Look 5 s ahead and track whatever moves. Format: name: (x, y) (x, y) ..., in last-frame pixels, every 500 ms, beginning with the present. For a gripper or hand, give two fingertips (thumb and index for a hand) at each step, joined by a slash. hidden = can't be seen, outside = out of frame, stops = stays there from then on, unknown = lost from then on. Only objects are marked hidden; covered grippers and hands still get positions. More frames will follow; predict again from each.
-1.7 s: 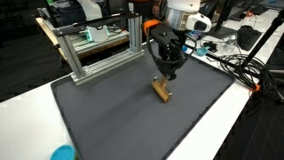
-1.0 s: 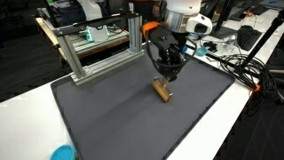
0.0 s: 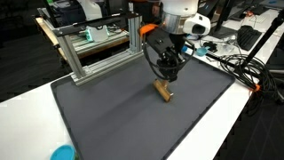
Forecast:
wooden hand roller: (164, 88) (165, 88) (166, 87) (168, 86) (170, 83) (173, 81) (172, 82) (170, 86) (168, 88) (163, 90) (160, 90)
gripper: (170, 76)/(164, 69) (170, 76)/(164, 69) (172, 75)/(165, 69) (172, 75)/(165, 69) (175, 72)/(167, 67) (178, 70)/(171, 64) (175, 70)/(168, 64) (170, 76)/(164, 70) (170, 76)/(164, 70) (165, 79)/(160, 72) (159, 81)/(155, 73)

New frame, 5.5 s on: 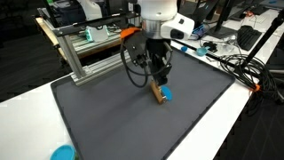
wooden hand roller: (158, 90) (165, 84) (164, 85) (165, 85) (166, 85) (164, 85) (165, 86) (166, 87) (165, 89) (164, 91) (165, 93)
gripper: (159, 79)/(155, 71) (165, 73)/(160, 66) (165, 75)/(159, 68) (165, 74)/(158, 68) (165, 72)/(157, 68) (163, 73)/(156, 68) (167, 75)/(160, 70) (168, 78)/(161, 71) (169, 80)/(162, 73) (168, 82)/(162, 75) (149, 94)/(141, 87)

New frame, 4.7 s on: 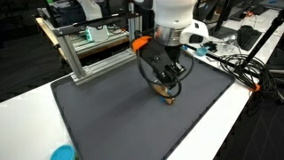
wooden hand roller: (164, 92) (165, 93) (166, 94) (166, 93) (158, 67) (150, 50) (142, 46) (137, 46) (134, 44) (130, 41) (129, 40)
gripper: (167, 83)/(160, 76) (144, 98)/(136, 90) (159, 91)/(151, 84) (165, 76)/(158, 70) (159, 47)/(154, 42) (150, 22)/(149, 19) (138, 25)/(141, 21) (133, 24)/(136, 21) (133, 26)/(136, 22) (125, 22)/(130, 19) (122, 22)/(127, 18)

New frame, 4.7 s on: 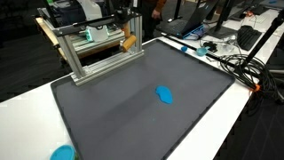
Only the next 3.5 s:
wooden hand roller: (128, 40) (129, 39) (130, 39) (129, 35) (125, 33) (122, 34) stops
human hand: (152, 16)/(155, 19) (155, 15)/(158, 17) (157, 13)/(160, 16) stops
gripper: (122, 20)/(127, 16) (122, 22)/(127, 19) (123, 21)/(129, 18) (124, 12)/(132, 11) (120, 11)/(128, 10) (118, 13)/(125, 12) (116, 14)/(124, 13) (111, 8)/(126, 5)

